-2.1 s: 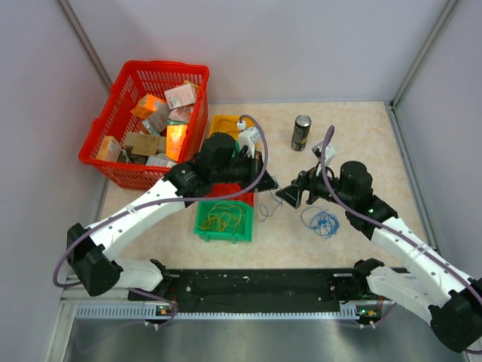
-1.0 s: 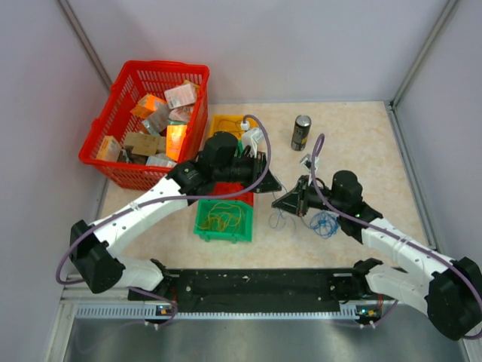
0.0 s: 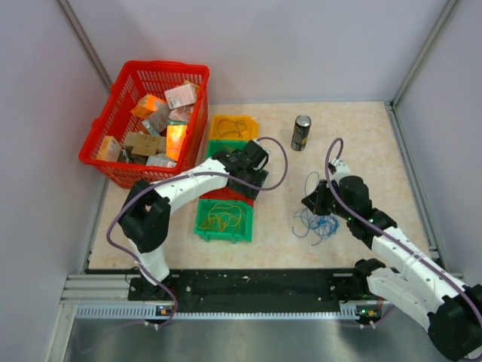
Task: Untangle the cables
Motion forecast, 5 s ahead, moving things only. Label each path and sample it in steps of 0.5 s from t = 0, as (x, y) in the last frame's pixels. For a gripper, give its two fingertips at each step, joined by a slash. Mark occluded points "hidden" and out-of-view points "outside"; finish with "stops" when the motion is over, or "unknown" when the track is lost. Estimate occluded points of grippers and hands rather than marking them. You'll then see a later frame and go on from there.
thin blue cable: (309, 213) (309, 213) (309, 213) (309, 213) (309, 213) (309, 213) (309, 213) (306, 204) (299, 184) (309, 177) (288, 175)
robot's left gripper: (238, 190)/(252, 198) (239, 194)/(240, 194) (231, 163)/(231, 163) (222, 117)/(222, 117) (220, 97)/(220, 97) (228, 139)/(228, 139) (230, 154)/(230, 154) (224, 149)/(247, 150) (283, 178)/(296, 193) (296, 179)/(302, 185) (281, 166)/(281, 166)
robot's right gripper: (303, 200)/(303, 200) (302, 201)/(302, 201) (303, 201)/(303, 201) (303, 201)/(303, 201) (304, 201)/(304, 201) (304, 200)/(304, 200) (304, 201)/(304, 201) (303, 196)/(303, 196) (292, 176)/(292, 176) (290, 169)/(290, 169) (294, 173)/(307, 176)

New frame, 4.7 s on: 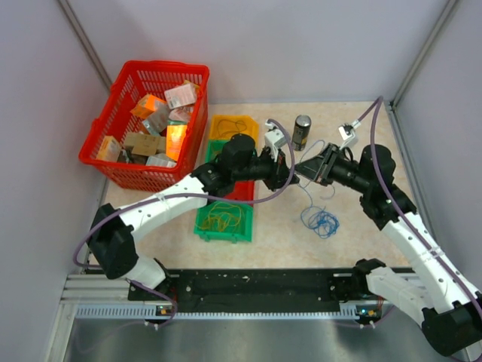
thin blue cable: (315, 173) (270, 176) (237, 181) (234, 183) (233, 184) (232, 185) stops
robot's left gripper: (298, 179)/(298, 179) (258, 161)/(258, 161) (221, 173)/(221, 173) (214, 194)/(220, 193) (218, 173)/(243, 171) (227, 174)/(248, 175) (210, 179)/(225, 179) (217, 179)/(217, 179) (223, 192)/(223, 192) (219, 194)/(219, 194) (216, 188)/(218, 187)
robot's right gripper: (292, 167)/(293, 167) (300, 175)/(317, 178) (304, 180)/(323, 182) (303, 181)/(322, 184) (310, 202)/(329, 210) (313, 213)/(329, 220) (308, 211)/(324, 218) stops

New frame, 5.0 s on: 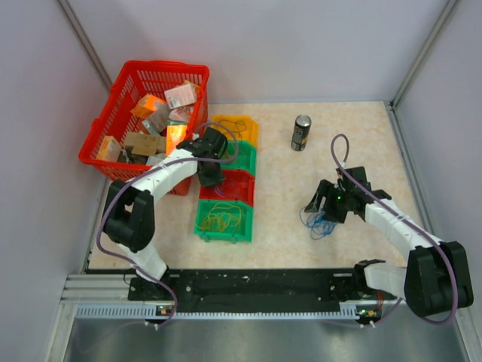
thin blue cable: (318, 222) (320, 223) (311, 223) (294, 221) (299, 218) (296, 218) (291, 216) (291, 190) (287, 194) (288, 185) (288, 185)
thin blue cable: (322, 225) (323, 227) (314, 226) (297, 223) (300, 218) (297, 220) (291, 218) (291, 195) (285, 221) (281, 204) (281, 206)
thin blue cable: (322, 225) (323, 227) (314, 227) (297, 223) (300, 219) (297, 221) (291, 219) (291, 195) (284, 223) (281, 206) (281, 207)
robot's left gripper: (215, 188)/(219, 187) (218, 174)/(241, 169) (268, 191)/(286, 198) (292, 209)/(301, 216) (296, 213)/(302, 219) (294, 215)/(294, 215) (290, 200)/(290, 200) (298, 182)/(298, 182) (286, 150)/(286, 150) (297, 155)/(297, 155) (299, 156)/(299, 156)
robot's right gripper: (306, 210)/(321, 217) (319, 211)/(336, 219) (306, 222)/(306, 222) (296, 213)/(296, 213) (295, 208)/(295, 208) (296, 207)/(296, 208) (303, 203)/(317, 207) (287, 217)/(299, 221) (296, 207)/(303, 210) (287, 205)/(299, 205) (286, 202)/(295, 197)

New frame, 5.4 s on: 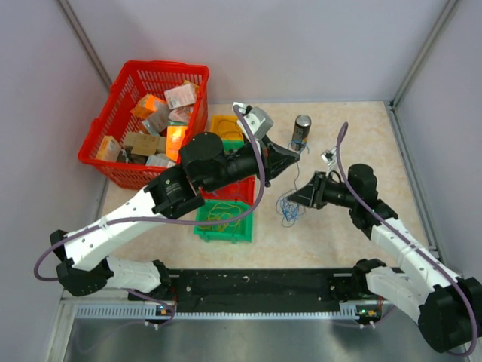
thin blue cable: (292, 189) (284, 177) (271, 157) (241, 117) (241, 166) (236, 181) (234, 185) (232, 185) (230, 185) stops
thin blue cable: (289, 210) (288, 213) (286, 215) (285, 211) (303, 208) (304, 210) (304, 212) (304, 212) (304, 213) (300, 216) (294, 218)
thin blue cable: (289, 212) (288, 215) (286, 217) (285, 213) (305, 210) (306, 213) (306, 214) (305, 214) (305, 215) (301, 218) (294, 219)
robot's left gripper: (299, 156)/(299, 156) (288, 146)/(288, 146) (268, 128)/(268, 128) (229, 111)/(229, 111) (249, 128)/(249, 128) (228, 155)/(228, 155) (220, 184)/(220, 184) (228, 198)/(228, 198) (231, 192)/(231, 192) (227, 181)/(252, 183) (277, 207)/(291, 213)
robot's right gripper: (287, 197)/(290, 197) (283, 203)/(291, 203) (276, 209)/(287, 210) (286, 213)/(286, 213) (312, 209)/(312, 209) (313, 210)/(313, 210) (312, 212)/(312, 212) (312, 212)/(312, 212) (311, 212)/(311, 212) (307, 215)/(307, 215) (296, 212)/(296, 212)

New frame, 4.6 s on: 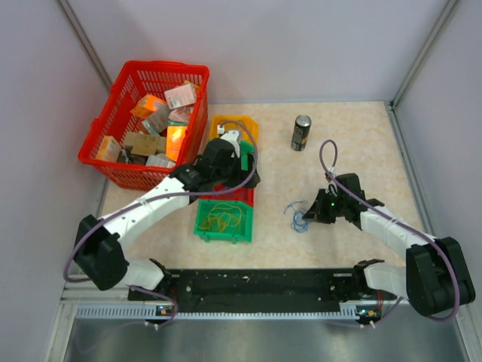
thin blue cable: (299, 218) (292, 219) (291, 219) (291, 222) (292, 214) (256, 179) (270, 172) (285, 180) (285, 185) (293, 187) (312, 187)
thin blue cable: (300, 219) (292, 219) (291, 220) (291, 222) (289, 216) (254, 182) (270, 175) (286, 185) (284, 190) (290, 194) (298, 202)
robot's left gripper: (235, 178)/(259, 180) (280, 212)/(296, 218) (286, 208)/(295, 211) (284, 214)/(294, 218) (288, 215)/(288, 215) (250, 165)/(250, 165) (261, 154)/(261, 154) (276, 170)/(276, 170) (279, 172)/(279, 172) (281, 175)/(281, 175) (276, 192)/(277, 192)
robot's right gripper: (304, 217)/(304, 217) (296, 211)/(296, 211) (297, 211)/(297, 211) (297, 211)/(297, 211) (303, 211)/(303, 211) (343, 212)/(343, 212) (299, 204)/(311, 205) (287, 202)/(300, 198) (289, 195)/(301, 192) (290, 193)/(296, 192) (331, 169)/(331, 169)

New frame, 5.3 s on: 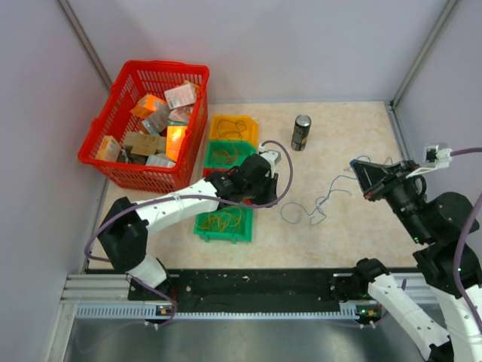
thin blue cable: (340, 183) (347, 176) (348, 170) (335, 173) (325, 181) (312, 189) (258, 188) (228, 186) stops
thin blue cable: (304, 212) (327, 234) (315, 238) (307, 237) stops
robot's left gripper: (273, 201)/(277, 202) (282, 203)/(297, 212) (305, 209)/(315, 221) (296, 197)/(308, 215) (310, 173)/(323, 191) (317, 195)/(317, 195) (256, 169)/(256, 169) (227, 188)/(227, 188) (217, 187)/(236, 187) (259, 187)/(280, 198) (295, 225)/(312, 242)
robot's right gripper: (353, 159)/(353, 159) (366, 150)/(366, 150) (360, 147)/(360, 147) (344, 152)/(344, 152) (320, 169)/(320, 169) (318, 170)/(319, 170) (320, 172)/(343, 174) (315, 177)/(337, 179) (297, 205)/(317, 208) (320, 185)/(341, 193) (371, 164)/(391, 174)

